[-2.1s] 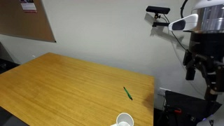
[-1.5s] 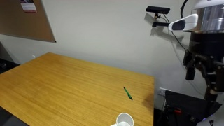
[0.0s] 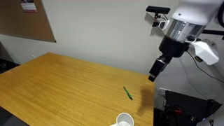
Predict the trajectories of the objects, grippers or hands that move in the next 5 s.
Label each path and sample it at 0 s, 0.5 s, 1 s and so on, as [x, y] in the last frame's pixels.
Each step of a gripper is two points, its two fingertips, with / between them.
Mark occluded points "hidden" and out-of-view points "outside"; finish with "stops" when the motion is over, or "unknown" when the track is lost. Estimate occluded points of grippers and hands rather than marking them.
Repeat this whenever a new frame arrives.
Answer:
gripper: [158, 71]/[151, 80] [158, 73]/[148, 80] [153, 76]/[142, 79] [148, 81]/[136, 84] [145, 83]/[133, 86] [145, 84]/[133, 87] [145, 85]/[133, 87] [146, 86]/[134, 89] [147, 87]/[135, 89] [147, 89]/[135, 91] [141, 91]/[130, 92]

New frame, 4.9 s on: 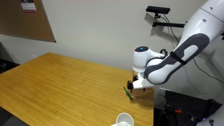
gripper: [143, 90]/[132, 92] [138, 94]/[127, 94] [136, 94]/[125, 94] [134, 93]/[123, 93] [131, 93]/[123, 93] [128, 93]/[126, 93] [127, 94]/[125, 94] [126, 91]/[125, 92] [129, 89]/[127, 90] [129, 90]/[128, 91] [130, 93]/[129, 94]

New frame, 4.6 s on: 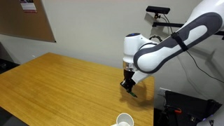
green pen: [129, 92] [131, 92] [132, 93] [133, 93] [132, 91] [131, 88] [129, 81] hidden hidden [125, 73] [125, 77]
gripper: [129, 91]/[128, 92] [131, 94]/[130, 95] [132, 96]/[131, 97] [133, 92]/[132, 94] [133, 92]/[132, 94] [130, 87]/[130, 88] [129, 80]/[129, 81] [126, 74]/[125, 76] [123, 71]/[122, 73] [124, 71]/[122, 73] [124, 75]/[122, 76]

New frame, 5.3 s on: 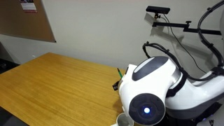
green pen: [124, 81] [123, 87] [121, 94] [122, 96] [122, 97] [124, 99] [124, 104] [123, 108] [123, 111] [124, 119] [124, 121]
gripper: [124, 80]/[122, 81] [123, 88]/[121, 89] [122, 93]/[120, 94] [122, 95]/[120, 96] [122, 95]/[120, 96] [124, 98]/[122, 99] [125, 103]/[123, 104] [123, 107]/[121, 108] [123, 110]/[121, 112] [126, 109]/[118, 113] [130, 109]/[115, 117]

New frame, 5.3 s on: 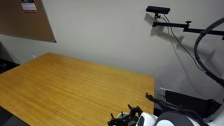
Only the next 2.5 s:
gripper: [128, 107]/[113, 116] [122, 99]/[107, 108] [116, 92]/[103, 101] [116, 93]/[106, 104] [121, 98]/[114, 111] [131, 83]/[126, 94]

